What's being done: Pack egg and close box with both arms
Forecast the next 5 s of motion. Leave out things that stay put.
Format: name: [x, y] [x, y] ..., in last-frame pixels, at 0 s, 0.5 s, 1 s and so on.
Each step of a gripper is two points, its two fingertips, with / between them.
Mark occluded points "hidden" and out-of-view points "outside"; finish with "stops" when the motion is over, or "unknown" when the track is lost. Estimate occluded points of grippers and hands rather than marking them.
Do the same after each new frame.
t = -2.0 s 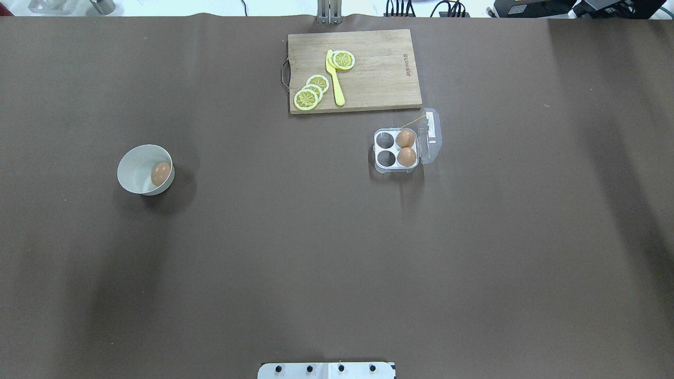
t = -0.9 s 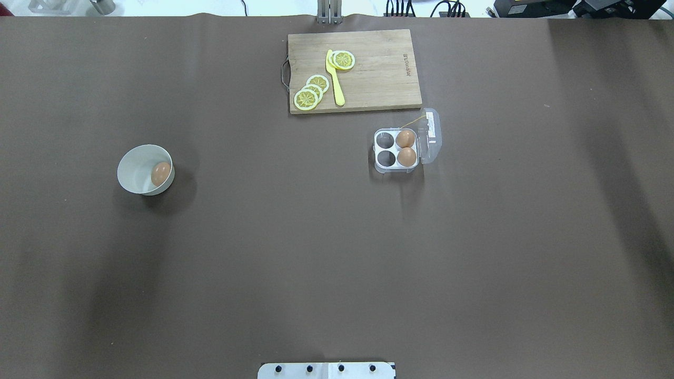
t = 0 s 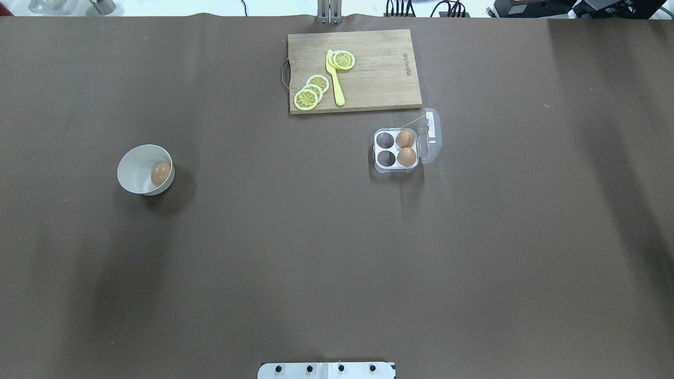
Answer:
robot's left gripper: outside outside outside/[31, 131] [72, 146]/[112, 148] [119, 150]/[149, 153] [128, 160]/[154, 162] [132, 167]/[157, 170] [137, 167]/[162, 171] [141, 168]/[166, 171] [143, 170]/[168, 173] [147, 172]/[171, 175]

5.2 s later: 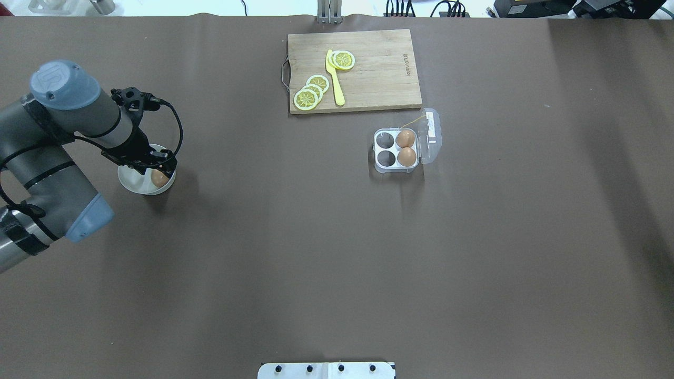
brown egg: [159, 177] [157, 178] [155, 178] [154, 178] [154, 179] [154, 179] [154, 177] [141, 167] [135, 154] [154, 137] [215, 126]
robot's left gripper: [147, 172]/[172, 175] [145, 173]/[171, 176] [145, 173]/[170, 177] [145, 175]/[170, 178] [146, 176]/[171, 180] [149, 177]/[171, 180] [151, 175]/[170, 178] [139, 166]/[158, 169] [127, 154]/[146, 156] [147, 135]/[167, 137] [213, 127]/[233, 128]

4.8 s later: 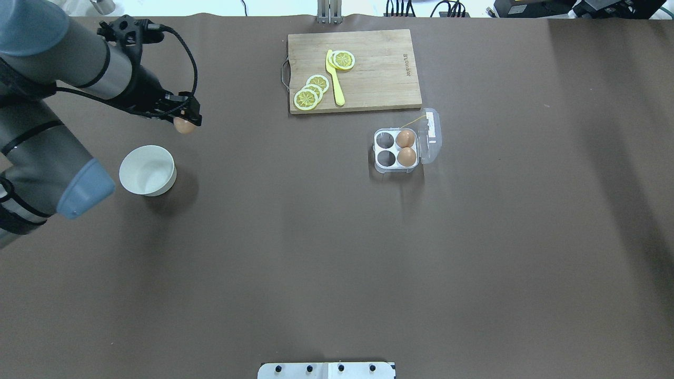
brown egg: [183, 123] [254, 129] [321, 133] [376, 135] [389, 124] [387, 127] [385, 133] stops
robot's left gripper: [178, 123]/[198, 123] [260, 137]/[280, 137] [313, 138]/[333, 137] [370, 140]/[390, 139] [380, 129]/[401, 128] [377, 131]/[396, 130] [374, 135]/[397, 135] [371, 139]/[409, 138] [351, 116]/[389, 115] [283, 106]/[321, 105] [227, 101]/[265, 98]
robot's right gripper: outside outside outside outside outside outside outside outside outside [655, 125]/outside [552, 121]/[582, 125]

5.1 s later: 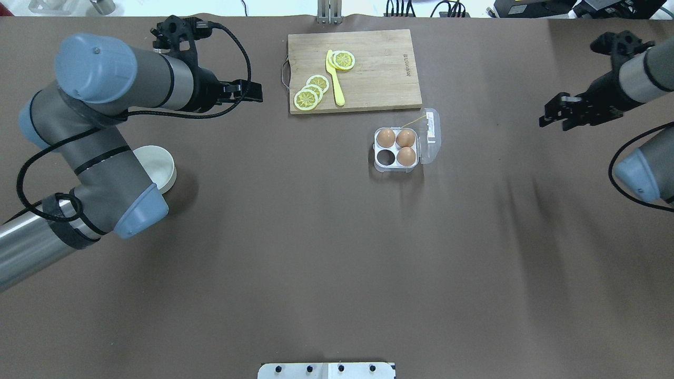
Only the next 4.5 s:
robot's left gripper: [223, 100]/[261, 97] [205, 97]/[242, 93] [198, 94]/[236, 90] [182, 94]/[220, 91] [162, 98]/[200, 96] [78, 97]/[117, 100] outside/[0, 90] outside outside outside
robot's right gripper: [540, 122]/[567, 126] [486, 134]/[486, 134] [453, 134]/[453, 134] [398, 131]/[398, 131] [351, 125]/[354, 126] [385, 108]/[418, 117] [514, 88]/[558, 83] [666, 90]/outside outside outside

